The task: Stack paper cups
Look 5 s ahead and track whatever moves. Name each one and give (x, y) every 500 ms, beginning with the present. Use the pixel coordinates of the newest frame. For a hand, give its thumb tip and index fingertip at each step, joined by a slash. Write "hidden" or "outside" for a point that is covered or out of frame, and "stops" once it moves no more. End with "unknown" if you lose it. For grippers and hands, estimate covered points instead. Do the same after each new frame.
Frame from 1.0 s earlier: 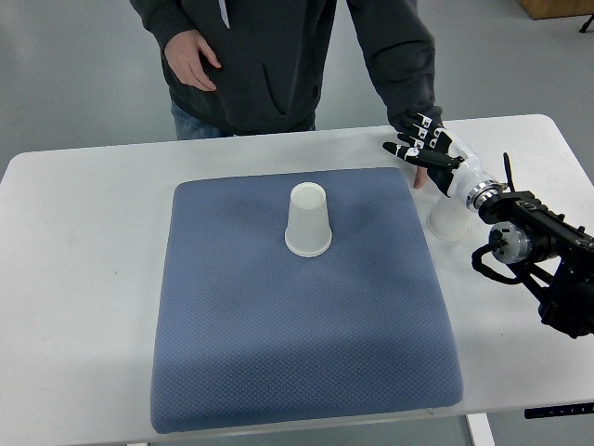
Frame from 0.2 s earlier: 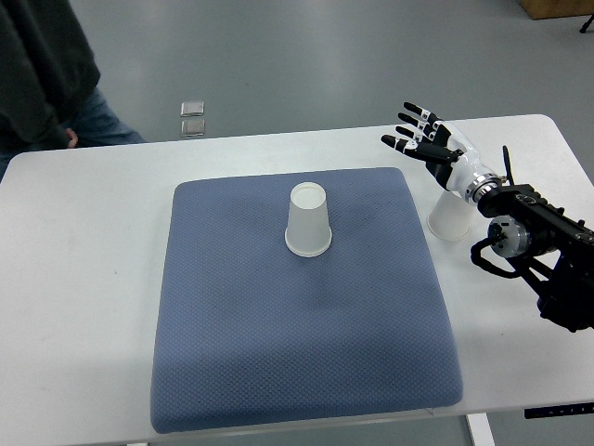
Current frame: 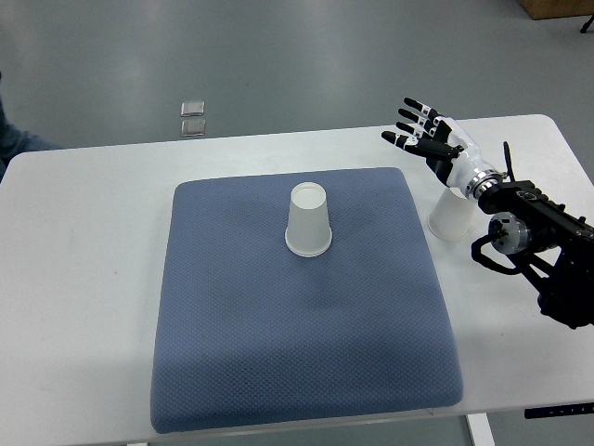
white paper cup: (454, 210) (454, 210) (454, 210) (454, 210) (454, 210) (454, 210) (454, 210) (444, 193) (410, 169) (353, 162) (304, 175)
white and black robot hand: (405, 142)/(381, 135) (407, 127)/(383, 119) (414, 135)/(391, 116) (424, 176)/(403, 130) (445, 202)/(419, 146) (463, 214)/(432, 162) (467, 214)/(439, 175) (456, 194)/(433, 164) (423, 168)/(401, 139) (369, 161)/(343, 129) (322, 172)/(291, 141)

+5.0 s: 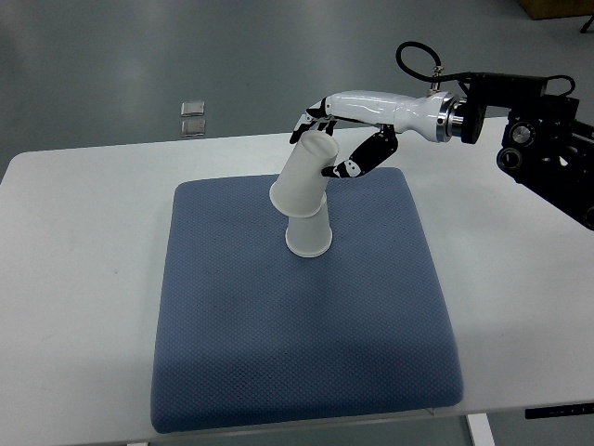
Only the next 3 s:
white paper cup: (303, 175) (306, 174) (306, 174) (313, 170) (313, 180) (311, 195) (309, 210)
white and black robot hand: (322, 172)/(291, 141) (323, 171)/(291, 142) (324, 171)/(291, 142) (329, 168)/(297, 139) (332, 173)/(303, 142) (345, 162)/(327, 115) (358, 151)/(351, 89)

